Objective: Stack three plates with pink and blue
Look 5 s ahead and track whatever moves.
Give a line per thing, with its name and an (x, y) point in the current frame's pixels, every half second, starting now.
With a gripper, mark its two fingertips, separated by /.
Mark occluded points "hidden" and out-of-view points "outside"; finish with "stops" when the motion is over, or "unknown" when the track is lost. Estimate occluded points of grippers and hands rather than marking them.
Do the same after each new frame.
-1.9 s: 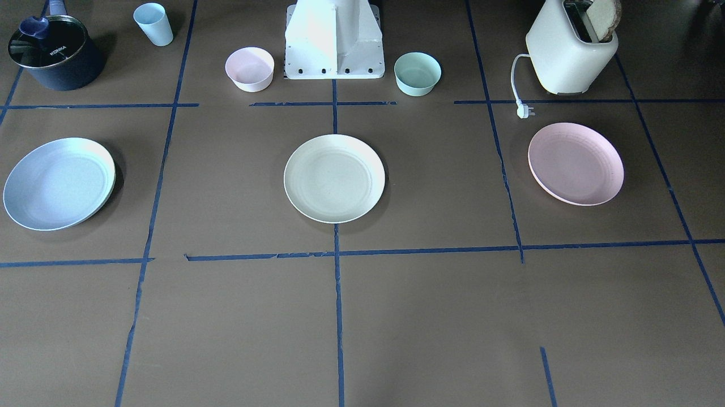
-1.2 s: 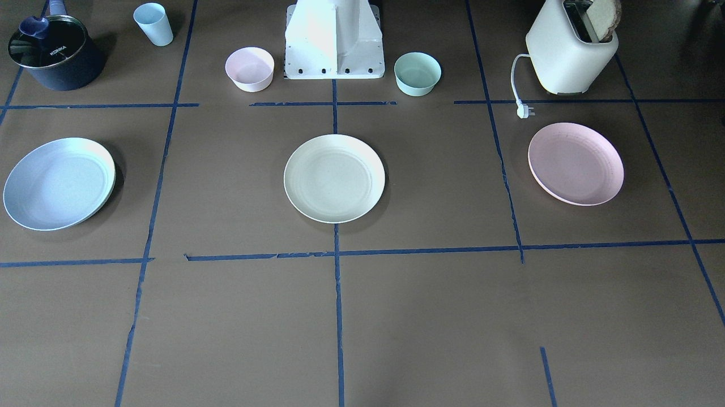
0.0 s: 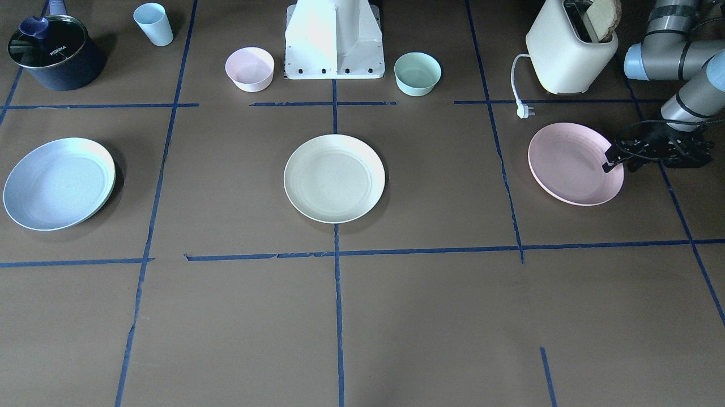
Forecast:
pink plate: (575, 164) (566, 165) (516, 168) (441, 172) (366, 177) (347, 177) (339, 177) stops
robot's left gripper: (629, 170)/(602, 170) (611, 170)/(607, 170) (582, 164)/(580, 164) (502, 179)/(501, 179) (411, 175)/(409, 175) (383, 166)/(380, 166) (418, 172)/(389, 170) (565, 168)/(525, 158) outside/(684, 107) outside outside
robot's right gripper: outside outside outside outside outside outside outside outside outside outside (20, 176)/outside

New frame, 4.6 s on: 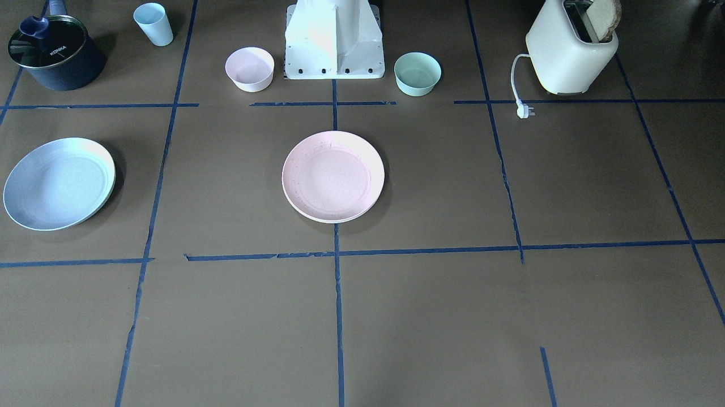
light blue plate: (59, 183) (63, 182) (66, 180) (81, 180) (127, 184) (201, 189) (261, 184) (322, 179) (333, 177) stops
robot's right gripper: outside (25, 177)/outside (39, 181)/(18, 183) (44, 178)/(38, 179) (71, 181)/(69, 182) (173, 191)/(171, 191) (269, 181)/(267, 182) (301, 171)/(284, 174) (278, 182)/(242, 184) (189, 207)/(147, 210) (21, 180)/outside

